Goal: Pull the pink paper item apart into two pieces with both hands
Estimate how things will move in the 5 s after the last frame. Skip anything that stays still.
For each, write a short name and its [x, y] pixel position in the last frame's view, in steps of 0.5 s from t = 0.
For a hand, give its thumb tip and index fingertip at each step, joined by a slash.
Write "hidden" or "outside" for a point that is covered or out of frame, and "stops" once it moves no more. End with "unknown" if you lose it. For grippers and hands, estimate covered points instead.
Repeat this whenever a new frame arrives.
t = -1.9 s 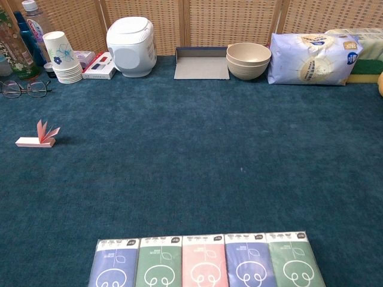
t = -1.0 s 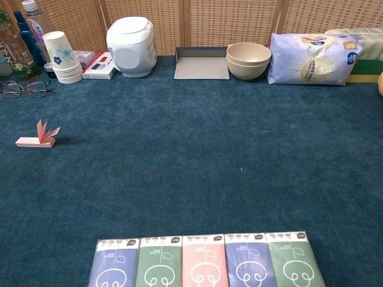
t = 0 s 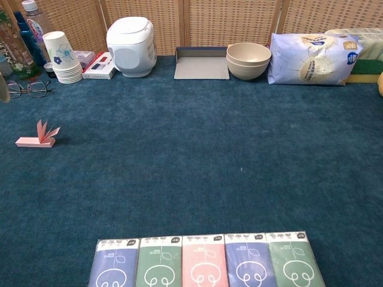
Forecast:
pink sticky note pad: [35, 142] [35, 142] [35, 142] [35, 142] [35, 142] [35, 142] [35, 143] [33, 140] [42, 100] [93, 68] [145, 65]
pink paper strips: [46, 133] [46, 133] [46, 133] [46, 133] [46, 133] [46, 133] [45, 133] [43, 132] [50, 90] [99, 55] [151, 50]
left robot hand: [0, 117]/[6, 100] [1, 129]/[5, 114] [5, 139]/[15, 127] [15, 142]/[25, 130] [19, 143]/[29, 132] [22, 146]/[31, 135] [23, 147]/[29, 138] [21, 143]/[27, 134] [28, 100]/[36, 91] [79, 68]/[89, 59] [129, 65]/[141, 56]
right robot hand: outside outside outside outside outside outside outside outside outside [332, 100]/[329, 23] [304, 102]/[298, 45]

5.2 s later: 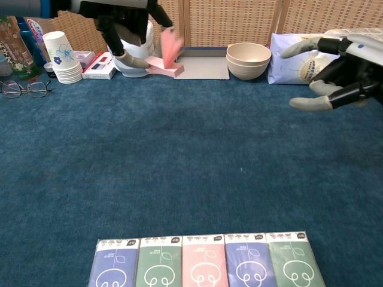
pink sticky note pad: [165, 67] [181, 77] [190, 85] [199, 90] [200, 93] [201, 97] [201, 97] [191, 92] [186, 86] [190, 85] [194, 89]
pink paper strips: [171, 50] [190, 60] [200, 68] [210, 74] [210, 77] [208, 80] [209, 81] [205, 77] [196, 70] [199, 70] [203, 74]
left robot hand: [148, 66]/[160, 57] [165, 74]/[176, 66] [173, 82]/[184, 75] [181, 87]/[193, 80] [183, 90]/[196, 83] [185, 94]/[197, 87] [184, 94]/[196, 87] [175, 89]/[186, 82] [169, 84]/[179, 77] [173, 83]/[183, 76] [178, 87]/[188, 79]
right robot hand: [291, 103]/[282, 56] [260, 76]/[262, 61] [237, 77]/[237, 62] [224, 83]/[221, 65] [216, 83]/[214, 68] [211, 84]/[210, 71] [209, 85]/[207, 72] [221, 82]/[214, 68] [224, 83]/[215, 67] [221, 82]/[211, 66] [218, 78]/[205, 64]

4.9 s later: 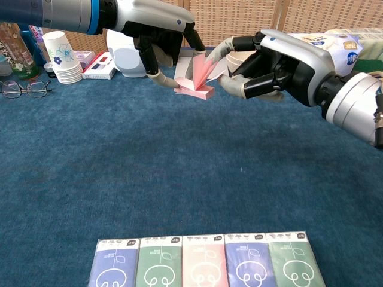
pink sticky note pad: [194, 88] [193, 93] [194, 93] [192, 94] [193, 94] [194, 93] [194, 95] [194, 97] [195, 97] [195, 98] [192, 99]
pink paper strips: [203, 73] [202, 77] [199, 77] [200, 79] [202, 80] [205, 81] [206, 83] [208, 87] [211, 89] stops
left robot hand: [178, 85]/[189, 78] [177, 91]/[188, 83] [178, 90]/[189, 83] [177, 92]/[187, 84] [178, 91]/[188, 84] [178, 91]/[189, 84] [178, 93]/[188, 86] [178, 94]/[189, 88] [180, 95]/[191, 89] [179, 97]/[190, 91] [176, 100]/[188, 93]
right robot hand: [219, 78]/[206, 63] [216, 79]/[200, 67] [215, 81]/[198, 67] [219, 82]/[201, 67] [218, 84]/[202, 69] [219, 84]/[207, 70] [216, 87]/[206, 74] [212, 90]/[205, 80] [212, 90]/[208, 84] [212, 90]/[211, 85] [213, 91]/[214, 86]

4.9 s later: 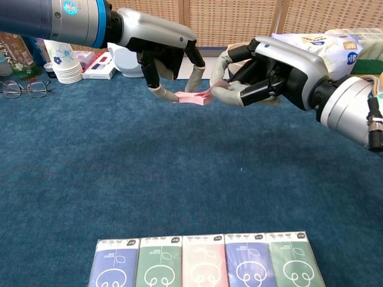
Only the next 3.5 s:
pink sticky note pad: [193, 98] [186, 101] [159, 99] [132, 99] [117, 102] [126, 115] [128, 145] [128, 145]
pink paper strips: [213, 90] [213, 92] [226, 98] [256, 134] [274, 155] stops
left robot hand: [178, 99]/[189, 93] [169, 101]/[180, 95] [144, 97]/[154, 91] [117, 99]/[127, 92] [103, 102]/[112, 94] [113, 108]/[127, 95] [97, 111]/[128, 74] [20, 92]/[45, 40]
right robot hand: [212, 90]/[213, 85] [216, 92]/[216, 87] [229, 93]/[229, 88] [261, 102]/[252, 78] [289, 105]/[276, 65] [310, 94]/[299, 53] [329, 87]/[318, 42] [348, 85]/[337, 38]

